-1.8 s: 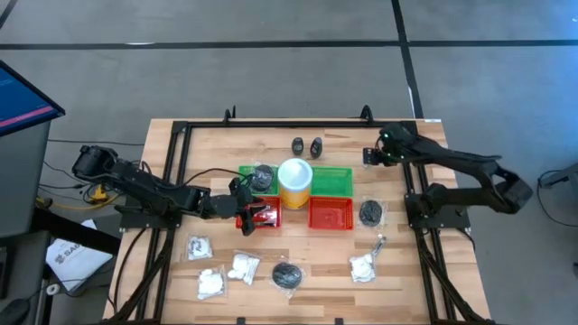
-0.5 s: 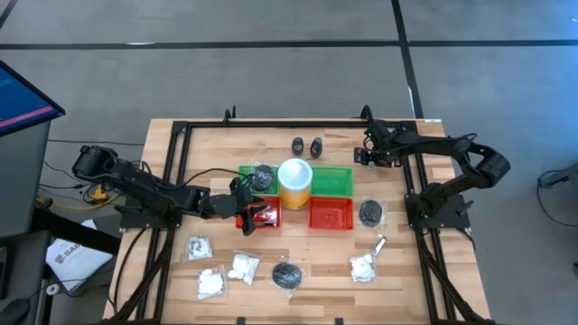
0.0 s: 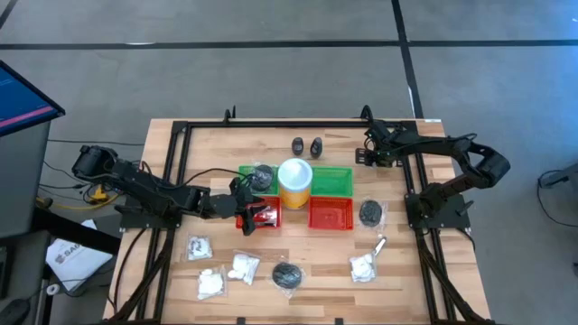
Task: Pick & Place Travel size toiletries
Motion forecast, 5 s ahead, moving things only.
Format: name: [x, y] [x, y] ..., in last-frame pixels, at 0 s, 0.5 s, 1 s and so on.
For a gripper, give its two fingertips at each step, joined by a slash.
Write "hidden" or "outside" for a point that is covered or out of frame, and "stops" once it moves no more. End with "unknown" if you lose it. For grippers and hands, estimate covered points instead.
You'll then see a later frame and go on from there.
small silver toiletry tube: hidden hidden hidden hidden [351, 158] [333, 173] [315, 184] [298, 193] [283, 200] [282, 198] [281, 195]
robot's left gripper: [264, 201]/[266, 206] [264, 201]/[266, 206] [264, 201]/[266, 206] [265, 200]/[267, 206] [268, 203]/[270, 208] [271, 204]/[272, 209] [277, 205]/[278, 211] [278, 200]/[279, 207] [278, 197]/[279, 207] [278, 193]/[279, 208] [278, 186]/[279, 201]
robot's right gripper: [367, 163]/[374, 164] [369, 164]/[371, 164] [368, 163]/[370, 162] [362, 158]/[364, 158] [348, 159]/[349, 158] [332, 178]/[333, 176] [320, 199]/[320, 196] [298, 204]/[298, 202] [284, 205]/[284, 202] [283, 203]/[283, 200] [282, 201]/[282, 198]

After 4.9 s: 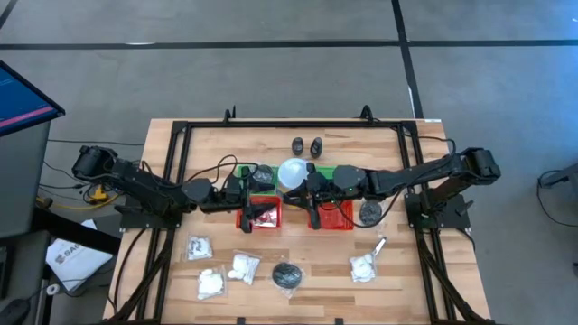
small silver toiletry tube: [281, 195] [281, 195] [281, 196] [280, 197] [277, 198] [267, 200] [264, 204] [262, 208] stops
robot's left gripper: [278, 187]/[279, 202] [289, 187]/[290, 202] [288, 188]/[288, 199] [289, 197]/[289, 199] [289, 198]/[288, 201] [276, 201]/[275, 203] [268, 205]/[268, 207] [261, 210]/[262, 212] [256, 210]/[257, 212] [257, 210]/[258, 213] [257, 205]/[260, 214]
robot's right gripper: [282, 201]/[282, 198] [282, 201]/[282, 198] [283, 201]/[283, 198] [283, 202]/[283, 199] [283, 204]/[283, 197] [287, 210]/[287, 198] [291, 220]/[290, 207] [298, 223]/[298, 212] [299, 226]/[299, 215] stops

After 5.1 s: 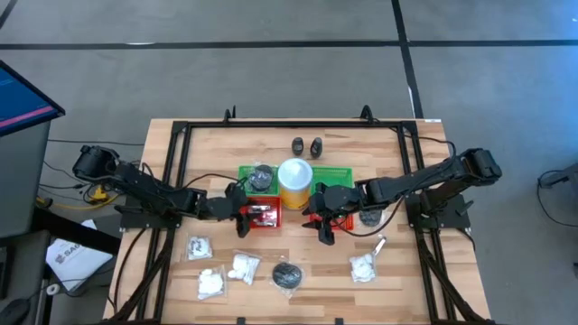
robot's right gripper: [302, 226]/[302, 216] [312, 225]/[312, 215] [340, 224]/[342, 216] [357, 235]/[359, 227] [369, 247]/[371, 239] [375, 250]/[376, 242] [377, 253]/[376, 245] [378, 255]/[376, 247] [380, 253]/[378, 245] [373, 251]/[371, 244] [370, 248]/[368, 243]

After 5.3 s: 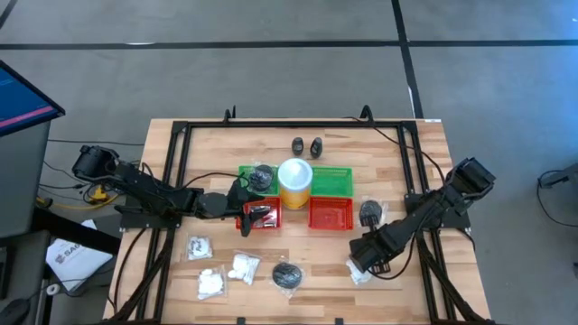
small silver toiletry tube: hidden hidden hidden hidden hidden hidden [274, 204] [266, 194] stops
robot's left gripper: [265, 199]/[269, 212] [265, 199]/[269, 212] [265, 199]/[269, 212] [265, 199]/[269, 212] [266, 198]/[269, 212] [269, 204]/[271, 220] [271, 199]/[272, 216] [272, 189]/[273, 203] [274, 184]/[275, 198] [275, 192]/[275, 196] [275, 195]/[275, 198]
robot's right gripper: [368, 245]/[367, 243] [367, 243]/[367, 241] [365, 243]/[365, 241] [352, 240]/[352, 239] [323, 235]/[322, 233] [292, 220]/[292, 218] [273, 203]/[273, 201] [267, 193]/[267, 191] stops

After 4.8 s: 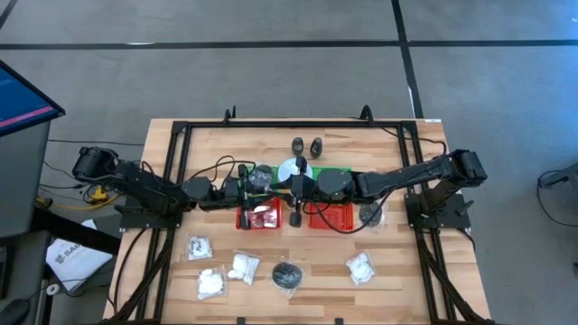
small silver toiletry tube: [266, 191] [266, 197] [266, 202] [264, 206] [260, 210] [261, 211] stops
robot's left gripper: [275, 193]/[275, 195] [275, 198]/[275, 200] [273, 203]/[273, 205] [261, 210]/[262, 212] [253, 211]/[254, 213] [252, 212]/[252, 215] [251, 210]/[253, 217] [251, 219]/[252, 229] [244, 242]/[242, 252] [240, 248]/[239, 258] [239, 247]/[239, 257]
robot's right gripper: [267, 192]/[268, 188] [271, 195]/[271, 191] [273, 196]/[273, 189] [277, 203]/[278, 189] [281, 216]/[281, 202] [288, 220]/[288, 207] stops

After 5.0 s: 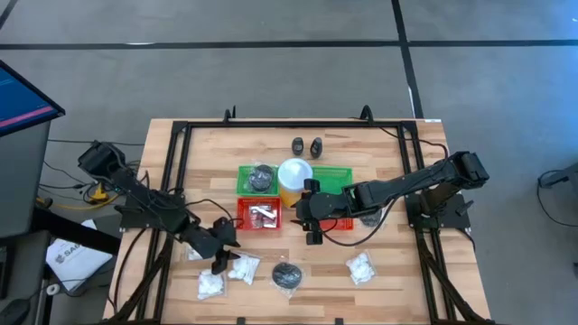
clear bag of cotton balls and swabs: [244, 267] [244, 267] [244, 267] [247, 267] [254, 263] [262, 250] [270, 237] [276, 227] [276, 223] [276, 220] [275, 218]
robot's left gripper: [239, 247]/[239, 257] [238, 247]/[239, 256] [238, 251]/[238, 252] [238, 250]/[238, 250] [245, 252]/[245, 252] [251, 248]/[251, 248] [257, 232]/[257, 232] [263, 217]/[263, 217] stops

